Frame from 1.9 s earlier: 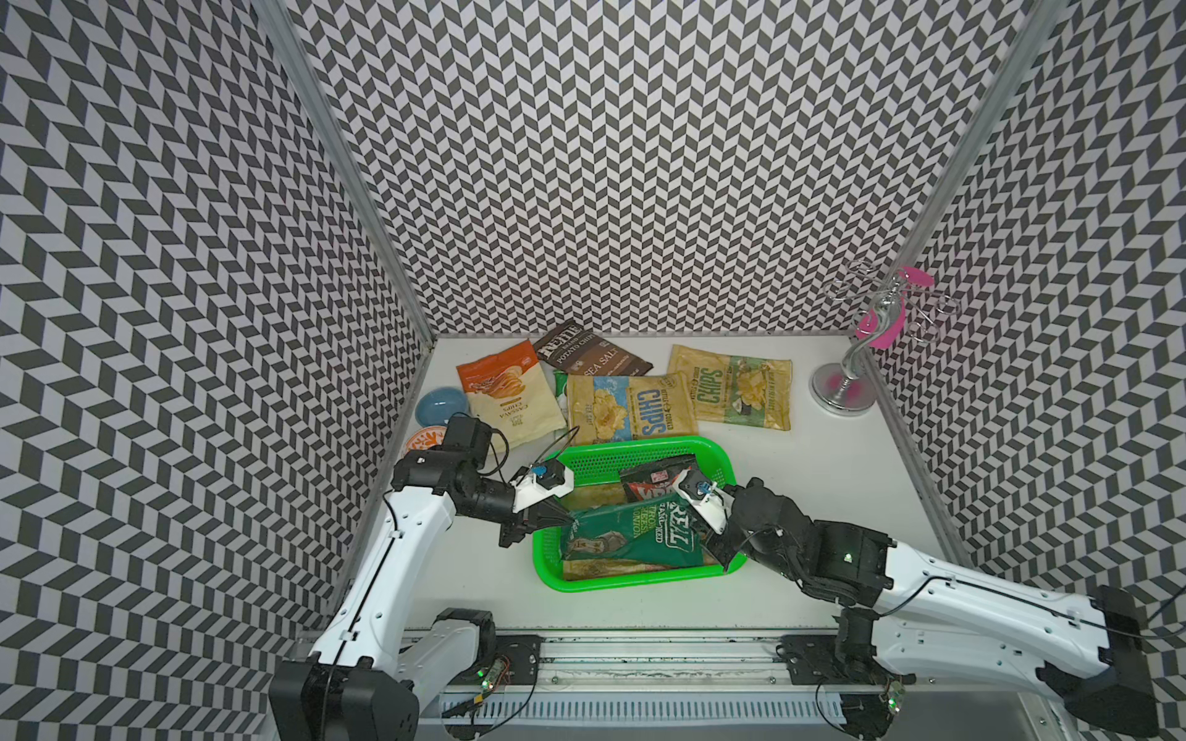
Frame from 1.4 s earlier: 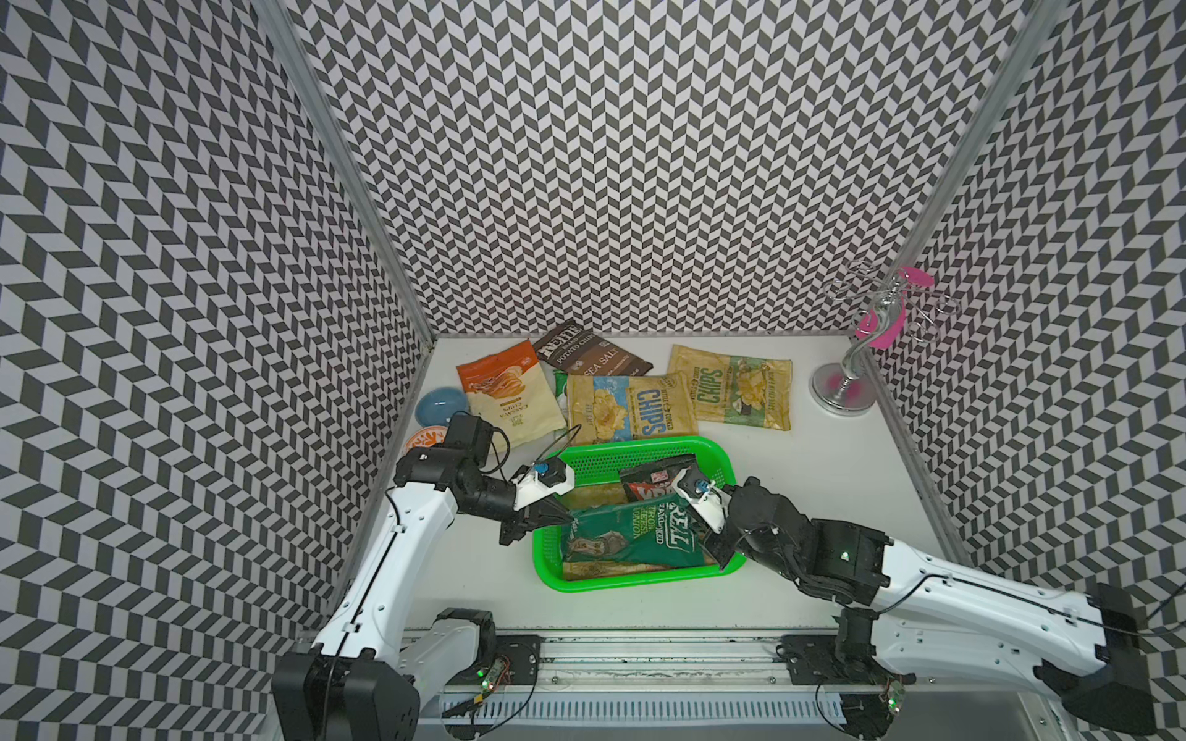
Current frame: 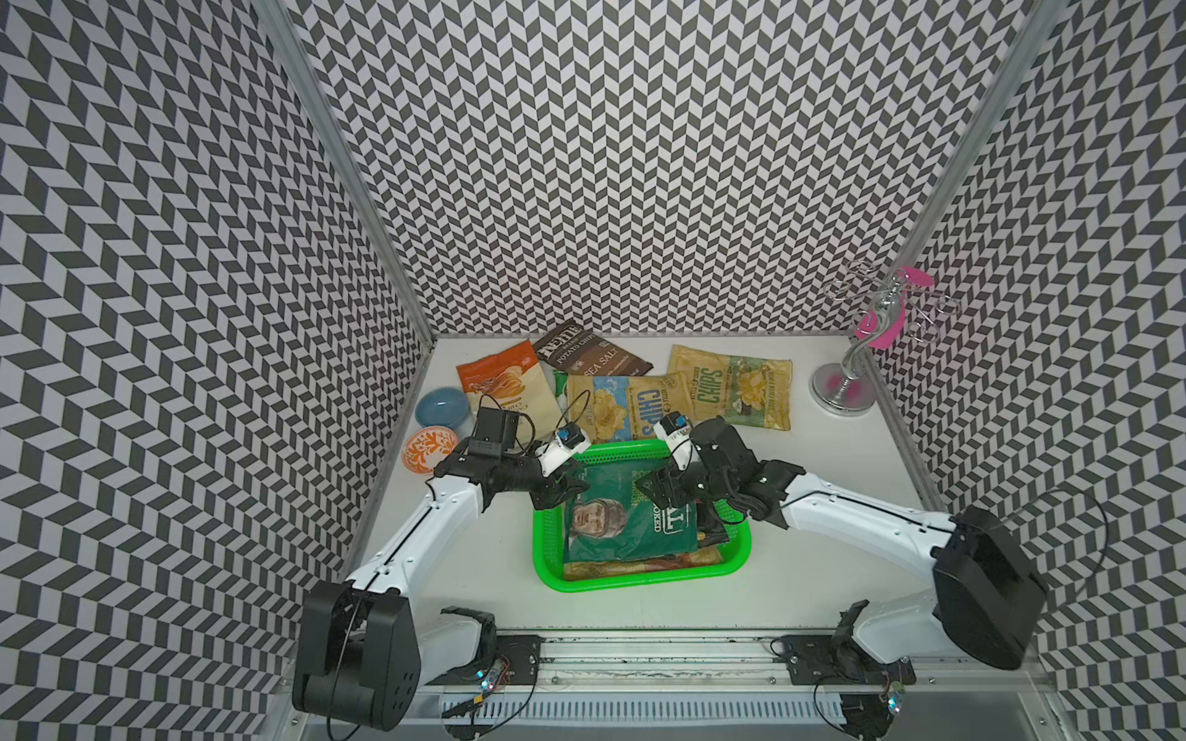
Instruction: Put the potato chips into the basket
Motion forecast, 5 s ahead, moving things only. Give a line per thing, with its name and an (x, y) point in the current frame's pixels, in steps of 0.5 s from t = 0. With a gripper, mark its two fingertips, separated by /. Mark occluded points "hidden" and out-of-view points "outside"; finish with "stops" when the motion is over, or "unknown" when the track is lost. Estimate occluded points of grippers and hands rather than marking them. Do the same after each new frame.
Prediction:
tan and green chips bag: (730, 387) (730, 387) (730, 387) (730, 387) (730, 387) (730, 387) (728, 386) (735, 392) (748, 404) (756, 413) (755, 412)
robot's left gripper: (579, 466)/(588, 487) (572, 467)/(584, 488) (541, 435)/(572, 468) (522, 437)/(559, 460) stops
robot's right gripper: (637, 484)/(663, 470) (647, 488)/(676, 477) (691, 417)/(721, 413) (765, 402)/(791, 416) (774, 409)/(794, 421) (772, 409)/(789, 419) (773, 405)/(785, 413) (779, 412)/(781, 413) (781, 453)/(787, 458) (789, 454)/(799, 464) (783, 454)/(785, 456)

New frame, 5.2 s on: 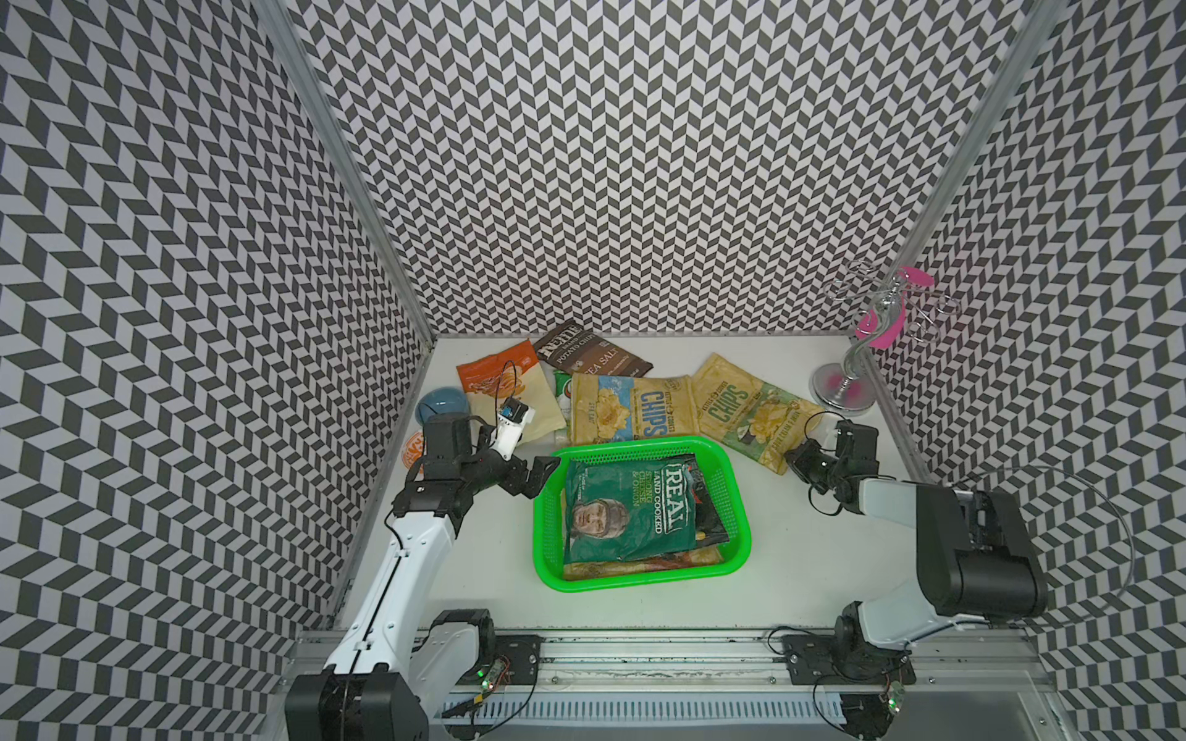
tan and green chips bag: (754, 411) (747, 371) (739, 330) (642, 418) (594, 486) (594, 468) (580, 472) (567, 476) (567, 489) (584, 494) (608, 501)
robot's left gripper: (521, 436)/(558, 460) (521, 437)/(558, 460) (519, 436)/(557, 460) (512, 434)/(552, 454) (491, 431)/(535, 445) (481, 431)/(527, 442) stops
robot's right gripper: (786, 453)/(787, 454) (813, 347)/(814, 348) (755, 330)/(756, 330) (672, 417)/(672, 416) (617, 510)/(617, 509) (599, 474)/(600, 473) (577, 468)/(578, 468) (559, 482)/(560, 481) (551, 483)/(552, 483) (588, 492)/(589, 492) (645, 495)/(666, 490)

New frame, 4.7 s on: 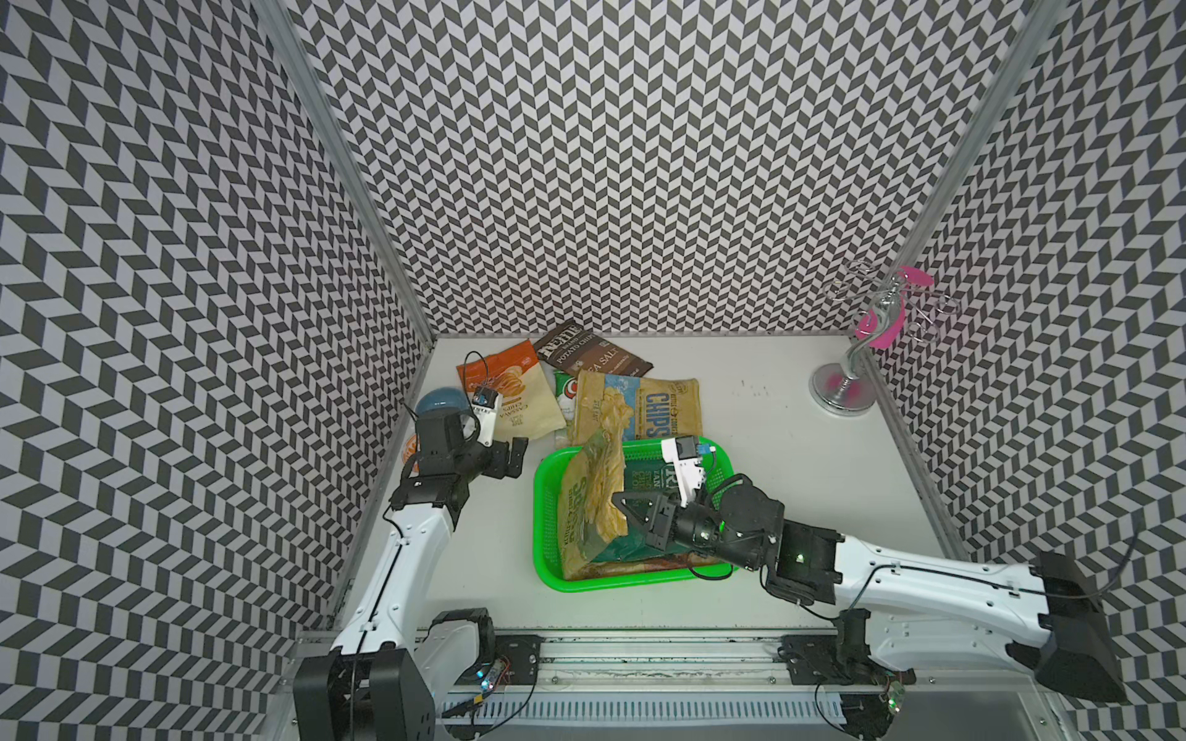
tan and green chips bag: (593, 493) (618, 507) (634, 515) (634, 515) (634, 515) (634, 515) (634, 515) (634, 515) (634, 515) (634, 515) hidden
tan and blue chips bag: (637, 408) (637, 408) (637, 408) (637, 408) (637, 408) (645, 404) (664, 381) (679, 361) (654, 425) (632, 500) (637, 507)
robot's left gripper: (480, 430)/(525, 441) (483, 430)/(528, 441) (488, 429)/(532, 442) (499, 433)/(541, 450) stops
robot's right gripper: (613, 498)/(614, 497) (683, 478)/(708, 473) (636, 488)/(663, 477) (666, 387)/(693, 392) (687, 407)/(709, 415) (686, 406)/(689, 407) (699, 358)/(700, 358) (719, 312)/(720, 312) (681, 402)/(681, 402) (644, 469)/(644, 469) (648, 479)/(648, 479)

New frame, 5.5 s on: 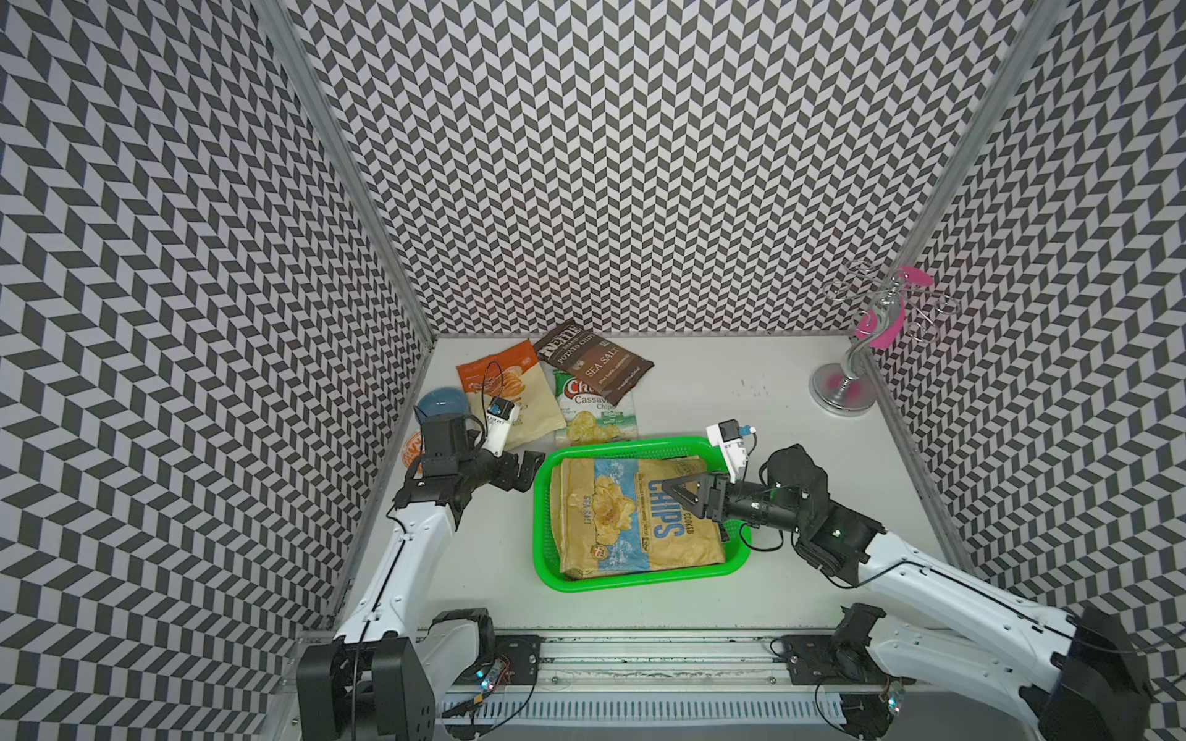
robot's left gripper: (502, 440)/(543, 456) (503, 440)/(543, 456) (503, 440)/(543, 457) (495, 442)/(537, 456) (478, 444)/(523, 453) (478, 417)/(521, 428) (499, 414)/(538, 430) (504, 417)/(537, 438) (496, 431)/(530, 455) (493, 421)/(523, 442) (498, 427)/(525, 447)
robot's right gripper: (662, 486)/(671, 484) (664, 481)/(680, 473) (644, 491)/(661, 480) (648, 484)/(667, 473) (653, 443)/(672, 435) (680, 416)/(697, 416) (670, 418)/(685, 420) (669, 427)/(683, 429) stops

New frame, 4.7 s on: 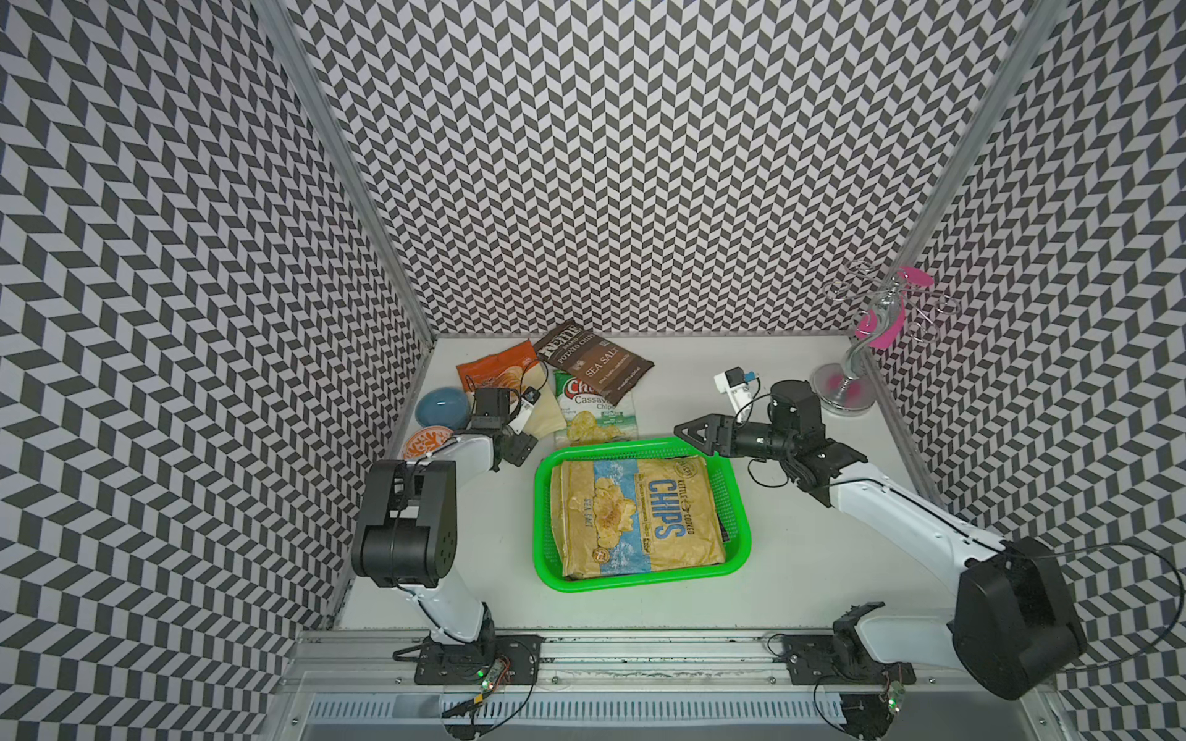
orange and cream chips bag: (512, 393) (512, 393) (510, 392) (505, 388) (500, 385) (496, 376) (513, 361) (574, 359) (625, 382) (637, 402) (637, 413)
robot's left gripper: (494, 422)/(524, 443) (497, 423)/(529, 448) (497, 418)/(528, 445) (498, 413)/(526, 440) (496, 416)/(516, 433) (504, 421)/(504, 422) (498, 373)/(498, 374) (520, 333)/(520, 334) (568, 343)/(569, 343) (586, 360)/(586, 360) (589, 359)/(589, 360)
robot's right gripper: (675, 429)/(688, 431) (677, 431)/(690, 432) (677, 433)/(690, 434) (677, 433)/(690, 435) (678, 433)/(691, 435) (681, 431)/(692, 431) (682, 428)/(693, 428) (691, 425)/(701, 418) (715, 434)/(729, 417) (708, 442)/(719, 419) (694, 458)/(704, 432)

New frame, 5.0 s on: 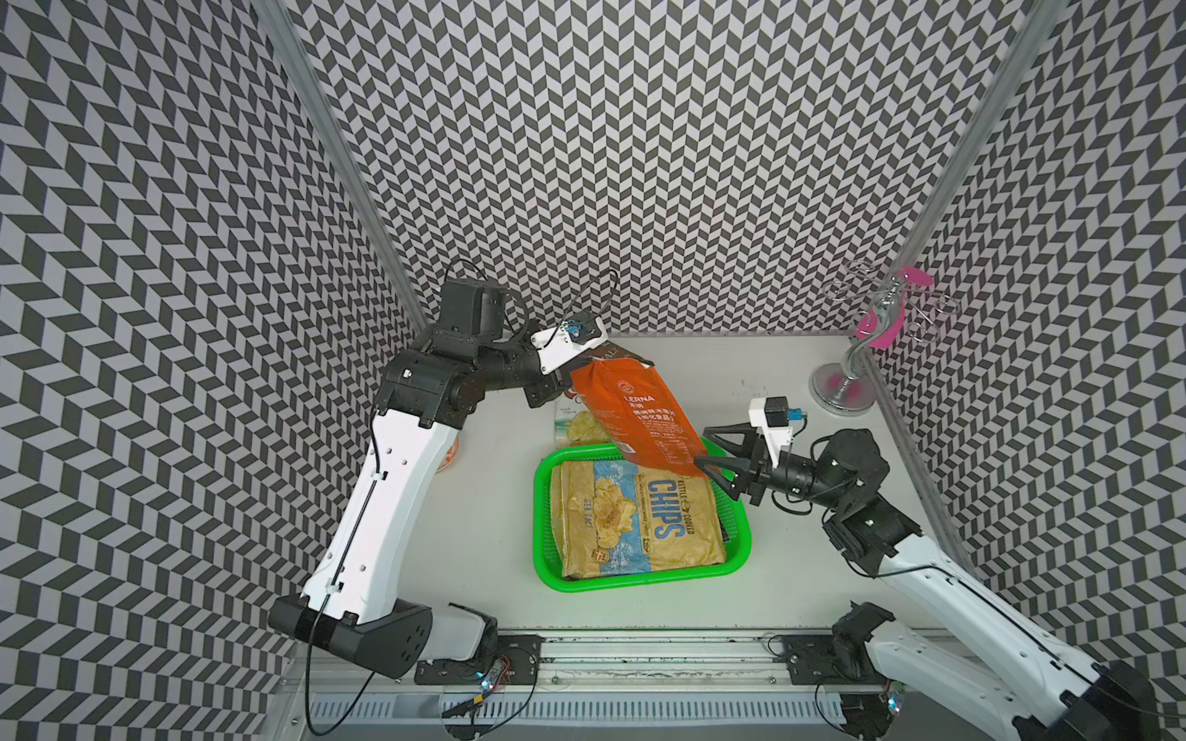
orange and cream chips bag: (637, 413) (640, 412) (641, 410) (632, 402) (657, 442) (644, 439) (641, 437) (641, 437) (639, 445) (637, 457) (633, 471)
robot's left gripper: (589, 359)/(589, 360) (590, 358)/(590, 358) (585, 360)/(585, 360) (571, 332)/(598, 387) (573, 332)/(597, 391) (622, 388)/(634, 445) (619, 426)/(627, 450) (608, 431)/(608, 432) (601, 430)/(601, 430) (596, 447)/(596, 448) (590, 448)/(600, 491)
robot's right gripper: (694, 458)/(704, 432) (691, 452)/(699, 436) (703, 434)/(704, 432) (699, 397)/(700, 396) (695, 393)/(696, 391) (686, 399)/(687, 398) (687, 395)/(688, 394) (684, 413)/(685, 412) (678, 423)/(679, 422) (674, 441)/(675, 440) (674, 466)/(681, 459)

